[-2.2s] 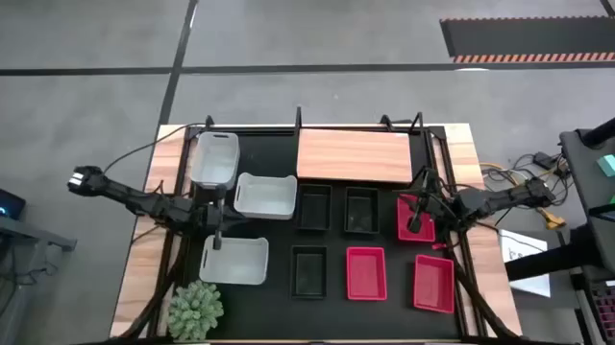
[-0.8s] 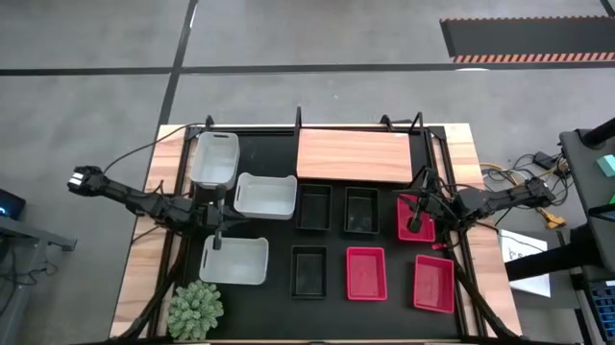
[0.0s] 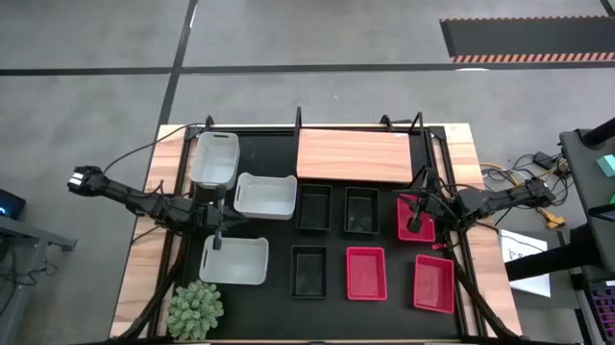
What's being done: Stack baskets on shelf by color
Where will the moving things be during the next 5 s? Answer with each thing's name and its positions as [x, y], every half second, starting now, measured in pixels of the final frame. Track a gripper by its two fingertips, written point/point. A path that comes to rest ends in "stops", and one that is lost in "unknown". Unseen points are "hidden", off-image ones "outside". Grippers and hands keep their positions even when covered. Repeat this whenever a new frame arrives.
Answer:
left gripper: [248, 220]/[248, 218] [247, 210]/[247, 208] [239, 203]/[239, 201] [235, 202]/[235, 200] [232, 201]/[232, 199] stops
right gripper: [393, 191]/[393, 193] [393, 191]/[393, 193] [392, 192]/[392, 194] [381, 195]/[381, 197] [370, 199]/[370, 201] [359, 202]/[359, 205] [343, 208]/[346, 218] [322, 216]/[325, 230] [312, 221]/[314, 234] [312, 223]/[314, 233] [314, 226]/[314, 229]

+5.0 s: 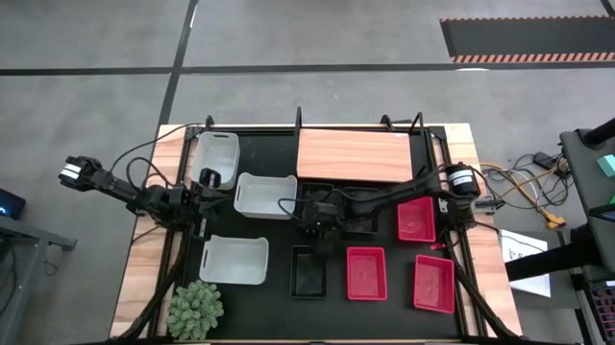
black plastic basket: [315, 206] [318, 194] [319, 171] [318, 157] [320, 151] stops
right gripper: [314, 226]/[314, 229] [318, 213]/[318, 216] [318, 190]/[318, 193] [317, 175]/[317, 178] [317, 168]/[317, 172] [318, 165]/[318, 174] [330, 152]/[328, 164] [336, 143]/[333, 157] [333, 143]/[330, 156] [342, 154]/[341, 167] [346, 170]/[346, 183]

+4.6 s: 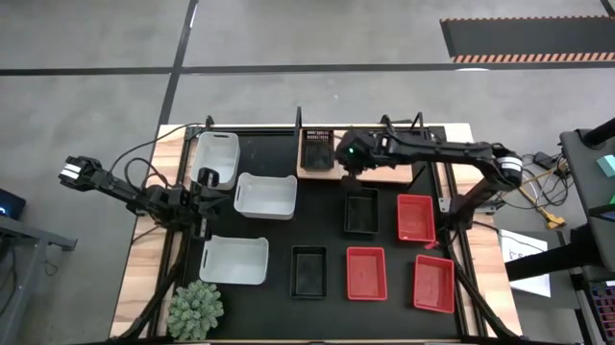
right gripper: [344, 156]/[344, 170] [346, 173]/[346, 187] [345, 177]/[344, 190] [340, 177]/[338, 190] [336, 178]/[334, 190] [331, 177]/[329, 190] [323, 173]/[321, 184] [315, 168]/[313, 177] [317, 169]/[315, 179] [325, 185]/[324, 196] [334, 213]/[335, 225]

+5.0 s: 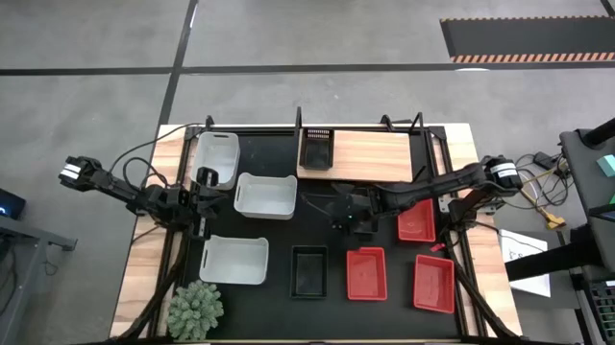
black plastic basket: [361, 210] [361, 210] [361, 210] [361, 208] [358, 208] [352, 205] [346, 183] [331, 160] [317, 141] stops
right gripper: [334, 213]/[335, 225] [344, 218]/[346, 230] [354, 222]/[357, 236] [359, 226]/[361, 234] [357, 228]/[358, 231] [351, 226]/[352, 229] [343, 204]/[343, 207] [328, 179]/[328, 182] [315, 160]/[314, 163] stops

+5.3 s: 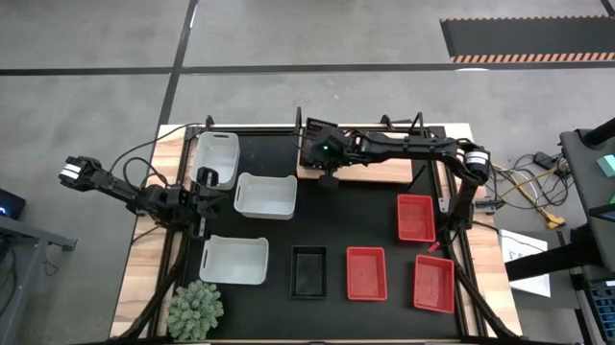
right gripper: [313, 159]/[312, 162] [314, 162]/[313, 167] [313, 162]/[312, 168] [312, 160]/[310, 169] [311, 158]/[308, 170] [319, 180]/[318, 193] [325, 198]/[325, 211] [325, 198]/[325, 211] [327, 202]/[327, 214] [336, 219]/[339, 232] [345, 238]/[349, 250]

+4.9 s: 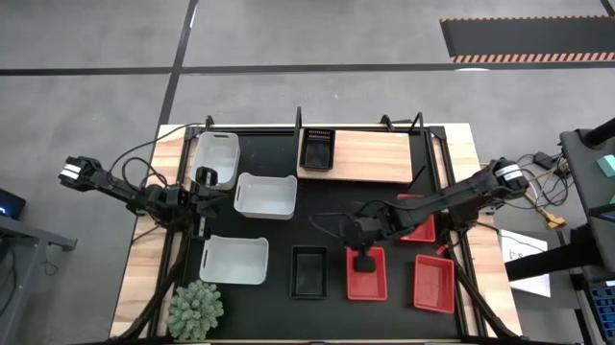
red plastic basket: [366, 273] [366, 273] [366, 273] [366, 273] [366, 273] [364, 262] [361, 217] [362, 179] [368, 161] [368, 158] [361, 152]
left gripper: [228, 196]/[228, 195] [226, 202]/[226, 200] [224, 208]/[224, 206] [224, 213]/[224, 211] [224, 213]/[224, 211] [222, 212]/[222, 210] [219, 211]/[219, 209] [214, 209]/[214, 208] [205, 208]/[205, 206] stops
right gripper: [344, 233]/[348, 245] [351, 257]/[355, 269] [357, 281]/[363, 293] [362, 296]/[367, 306] [363, 298]/[365, 301] [362, 288]/[363, 291] [358, 241]/[359, 244] [359, 202]/[360, 205] [366, 182]/[366, 185] [364, 177]/[364, 180] [359, 172]/[359, 174]

